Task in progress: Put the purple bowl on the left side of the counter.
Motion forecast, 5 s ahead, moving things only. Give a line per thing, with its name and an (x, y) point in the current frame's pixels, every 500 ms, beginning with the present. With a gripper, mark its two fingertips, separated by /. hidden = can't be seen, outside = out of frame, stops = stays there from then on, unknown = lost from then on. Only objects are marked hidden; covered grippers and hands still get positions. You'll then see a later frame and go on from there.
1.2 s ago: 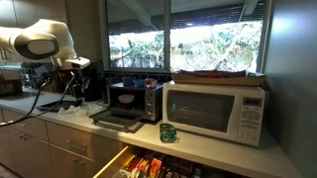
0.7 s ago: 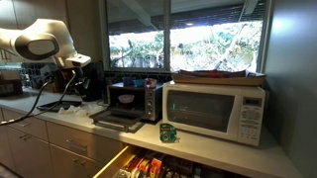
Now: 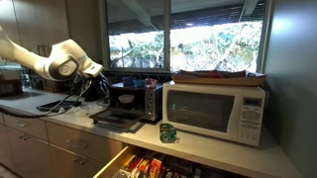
light purple bowl: (126, 98) (126, 98) (126, 98) (126, 98) (126, 98) (126, 98) (126, 98) (126, 98) (123, 98) (119, 97) (111, 94)
gripper: (111, 98)/(110, 89) (118, 101)/(121, 91) (116, 102)/(119, 92) (115, 103)/(119, 93) (115, 103)/(119, 93) (118, 103)/(122, 96) (119, 103)/(122, 97) (120, 104)/(123, 99) (122, 104)/(124, 100) (121, 103)/(122, 102) (109, 100)/(109, 99)

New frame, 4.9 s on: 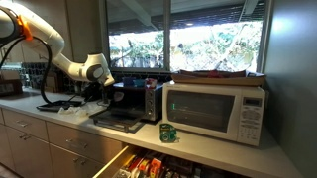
light purple bowl: (116, 96) (98, 88) (86, 90) (86, 94) (86, 101) (93, 102) (96, 107) (96, 110) stops
gripper: (113, 101)/(114, 101) (97, 92)/(97, 92) (86, 93)/(86, 93) (86, 98)/(86, 97) (86, 105)/(86, 105) (94, 106)/(94, 105) (94, 110)/(94, 110) (96, 113)/(96, 112) (94, 114)/(94, 114) (92, 103)/(95, 99) (86, 89)/(85, 81)

